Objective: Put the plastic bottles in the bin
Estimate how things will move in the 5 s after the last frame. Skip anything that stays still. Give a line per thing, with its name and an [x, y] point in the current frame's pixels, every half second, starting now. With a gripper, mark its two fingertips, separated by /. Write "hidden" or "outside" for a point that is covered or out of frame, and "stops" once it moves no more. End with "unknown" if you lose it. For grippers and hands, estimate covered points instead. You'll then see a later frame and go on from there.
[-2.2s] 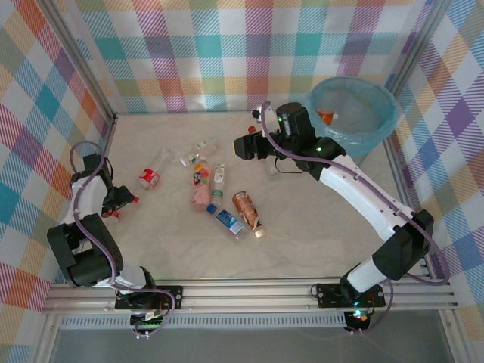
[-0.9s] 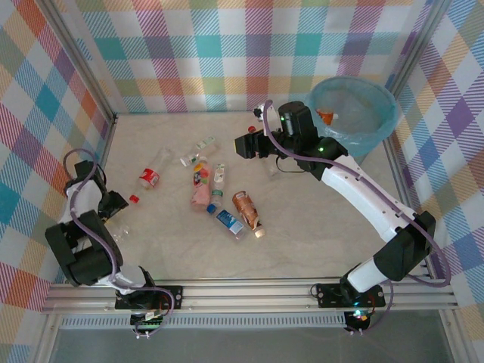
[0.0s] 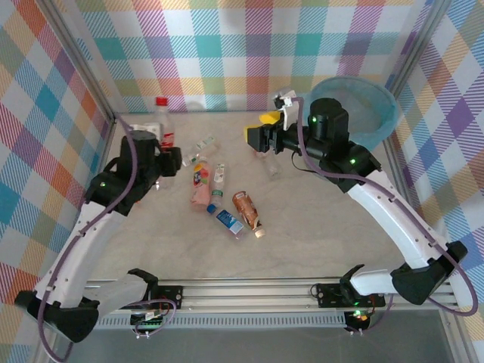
clear bottle with red cap and red label: [163, 145] [224, 152] [250, 161] [256, 167] [265, 167] [288, 148] [311, 129] [331, 115] [341, 121] [344, 128] [347, 134]
robot's left gripper: [157, 152]/[175, 152] [218, 150]/[234, 159] [245, 155]/[257, 169] [254, 162]/[266, 176] [257, 166]/[269, 181] [247, 159]/[266, 184] [234, 153]/[258, 181] [233, 159]/[256, 186] stops
robot's right gripper: [245, 129]/[259, 119] [251, 134]/[263, 121] [253, 145]/[265, 129] [256, 146]/[265, 134] [264, 144]/[267, 140] [265, 149]/[271, 141] [274, 132]/[282, 125] [343, 82]/[355, 78] [350, 89]/[361, 87] [351, 102]/[361, 101] [351, 117]/[360, 118]

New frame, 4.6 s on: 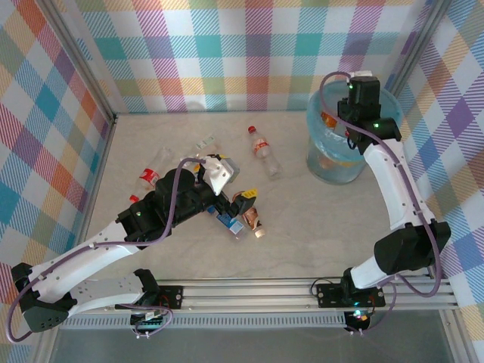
robot's left gripper: [232, 162]/[255, 189] [232, 162]/[255, 189] [234, 163]/[257, 190] [236, 164]/[259, 191] [238, 165]/[260, 191] [239, 166]/[261, 192] [239, 165]/[261, 191] [215, 154]/[244, 173] [177, 154]/[210, 158] [147, 172]/[175, 162] [131, 175]/[156, 165]
robot's right gripper: [353, 103]/[363, 103] [352, 117]/[362, 118] [346, 121]/[364, 124] [351, 109]/[370, 112] [352, 115]/[361, 116] [348, 121]/[357, 122] [343, 127]/[357, 130] [353, 106]/[377, 112] [343, 105]/[368, 110] [306, 116]/[330, 114] [267, 139]/[288, 131]

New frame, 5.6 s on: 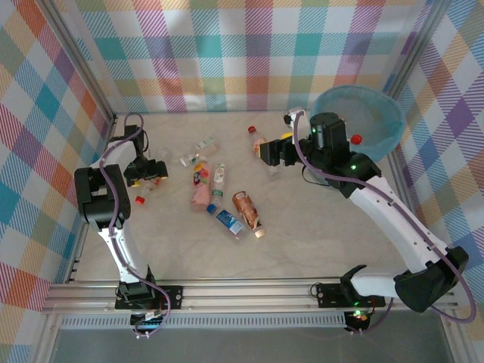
clear bottle with red cap and red label: [154, 174] [150, 171] [150, 157] [174, 134] [216, 149] [244, 160] [247, 162] [250, 164] [322, 132] [366, 116] [369, 122]
robot's left gripper: [140, 183]/[162, 178] [144, 185]/[160, 181] [139, 171]/[155, 167] [170, 141]/[186, 144] [218, 157]/[230, 170] [232, 168]/[242, 182] [233, 169]/[244, 183] [226, 161]/[244, 184] [215, 151]/[236, 176] [213, 151]/[236, 173] [213, 155]/[235, 176]
robot's right gripper: [260, 146]/[280, 138] [258, 146]/[278, 138] [264, 143]/[284, 134] [266, 140]/[286, 130] [252, 145]/[264, 129] [249, 150]/[258, 133] [249, 148]/[255, 137] [254, 143]/[264, 134] [315, 108]/[337, 98] [350, 95]/[374, 90] [358, 93]/[381, 90]

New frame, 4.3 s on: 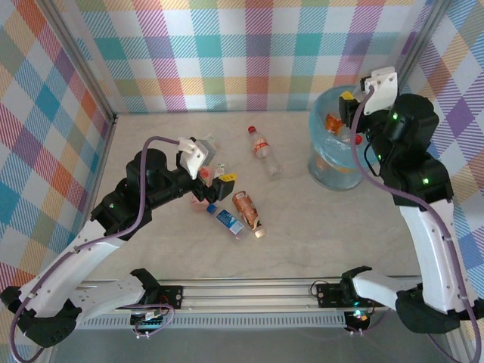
clear bottle with red cap and red label: [365, 113] [368, 120] [371, 125] [365, 129] [358, 135] [356, 140] [355, 139] [355, 141] [356, 141] stops
robot's left gripper: [214, 150]/[236, 174] [213, 154]/[235, 176] [216, 156]/[238, 176] [219, 154]/[242, 174] [220, 154]/[242, 174] [220, 154]/[242, 174] [222, 155]/[244, 175] [222, 155]/[244, 175] [218, 154]/[241, 172] [193, 155]/[222, 162] [192, 175]/[216, 172]
robot's right gripper: [348, 93]/[374, 87] [352, 94]/[376, 90] [364, 94]/[388, 92] [369, 96]/[392, 95] [348, 114]/[367, 115] [338, 126]/[358, 128] [345, 116]/[363, 118] [338, 128]/[349, 129] [333, 124]/[348, 128] [342, 112]/[362, 115] [296, 138]/[314, 136]

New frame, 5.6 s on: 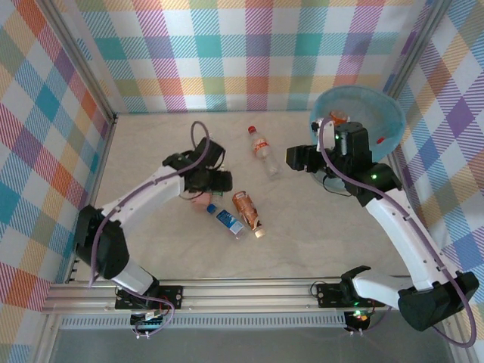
clear bottle with red cap and orange-red label: [264, 152] [264, 152] [263, 151] [261, 150] [259, 149] [269, 136] [278, 149] [293, 149] [314, 136] [337, 128] [362, 125]
robot's left gripper: [203, 185]/[225, 184] [227, 159]/[248, 161] [248, 156]/[269, 153] [254, 162]/[271, 158] [255, 159]/[267, 157] [260, 132]/[274, 138] [271, 163]/[281, 176] [273, 168]/[281, 183] [269, 161]/[284, 187] [257, 142]/[282, 167] [252, 143]/[278, 166]
robot's right gripper: [287, 152]/[304, 150] [286, 153]/[303, 150] [286, 152]/[304, 149] [286, 155]/[305, 151] [291, 152]/[310, 149] [299, 144]/[318, 139] [292, 131]/[307, 122] [289, 127]/[297, 123] [297, 126]/[303, 123] [364, 87]/[378, 84] [373, 76]/[387, 72]

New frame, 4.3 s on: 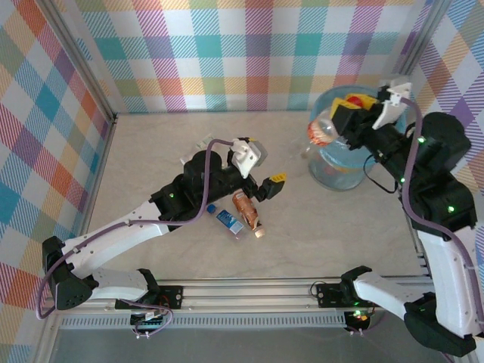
clear bottle with red cap and orange-red label: [327, 129] [352, 126] [365, 126] [358, 129] [350, 132] [350, 134] [351, 136] [351, 137] [352, 137] [355, 137] [360, 137]
robot's left gripper: [263, 146]/[285, 174] [253, 142]/[279, 165] [248, 150]/[274, 171] [247, 150]/[273, 170] [250, 152]/[276, 173] [253, 156]/[278, 176] [255, 154]/[280, 174] [255, 154]/[280, 174] [240, 152]/[268, 167] [180, 136]/[209, 136] [189, 132]/[211, 135]
robot's right gripper: [336, 100]/[347, 97] [379, 72]/[394, 69] [374, 85]/[387, 83] [352, 99]/[363, 97] [348, 116]/[357, 115] [347, 129]/[356, 130] [344, 119]/[361, 120] [347, 119]/[352, 120] [342, 114]/[352, 116] [318, 119]/[329, 118] [276, 145]/[287, 142]

